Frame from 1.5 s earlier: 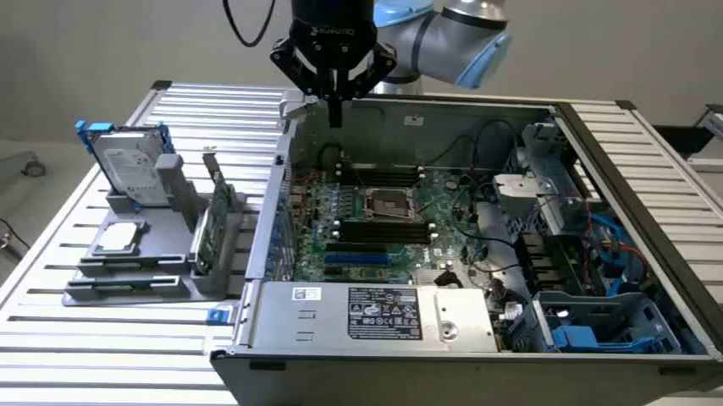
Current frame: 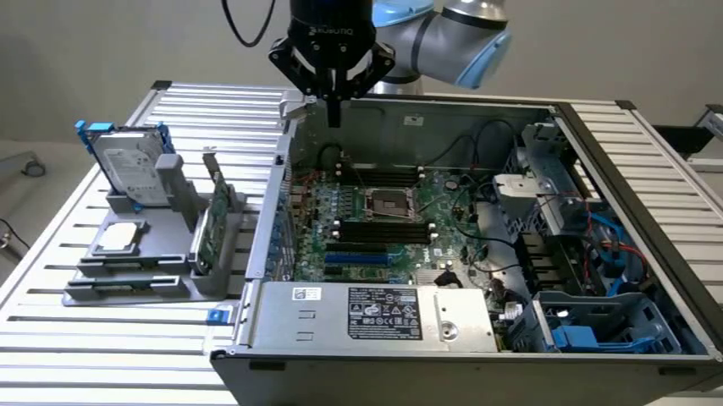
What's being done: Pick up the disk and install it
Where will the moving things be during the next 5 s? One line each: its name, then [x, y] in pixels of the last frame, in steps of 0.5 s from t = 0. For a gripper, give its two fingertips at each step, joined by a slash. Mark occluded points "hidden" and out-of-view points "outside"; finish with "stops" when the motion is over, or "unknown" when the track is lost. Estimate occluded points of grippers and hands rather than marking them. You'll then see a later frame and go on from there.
gripper: [334, 122]/[334, 122] [316, 123]/[315, 123] [296, 122]/[296, 122] [279, 123]/[278, 122] [261, 123]/[261, 123] [242, 124]/[241, 124] [222, 124]/[222, 124] [203, 124]/[202, 124] [184, 125]/[183, 125] [168, 127]/[167, 127] [152, 130]/[152, 130]

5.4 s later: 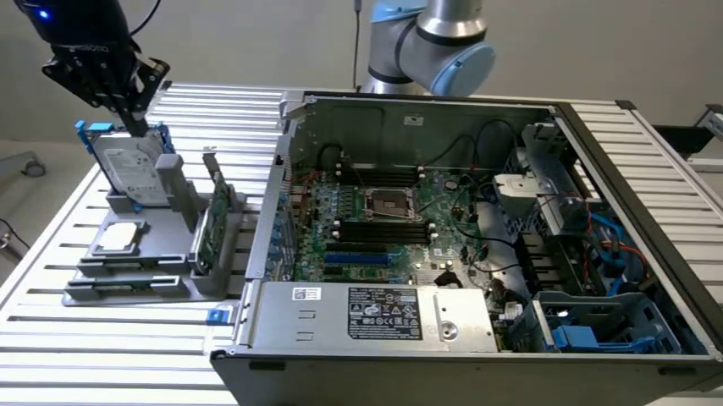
gripper: [140, 132]/[140, 132] [127, 134]/[127, 134] [113, 135]/[112, 135] [101, 129]/[101, 129] [93, 123]/[93, 123] [92, 118]/[91, 118] [92, 116]/[91, 116] stops

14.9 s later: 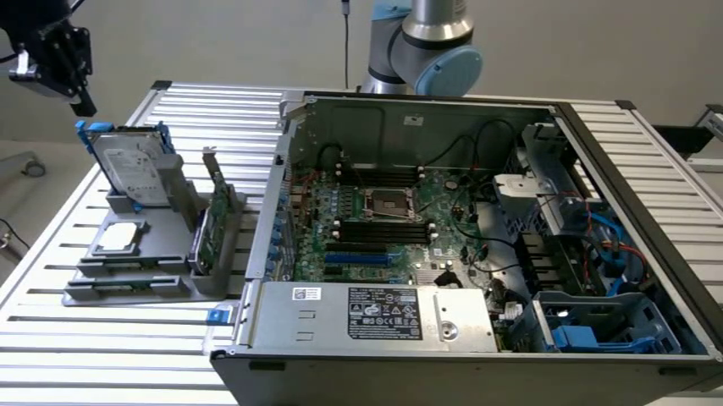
gripper: [87, 113]/[86, 113] [86, 113]/[86, 113] [87, 112]/[86, 113] [90, 107]/[83, 118] [93, 106]/[84, 123] [98, 112]/[89, 129] [102, 117]/[94, 134] [106, 123]/[98, 140] [109, 128]/[101, 145] [112, 133]/[104, 150] [115, 138]/[107, 155]

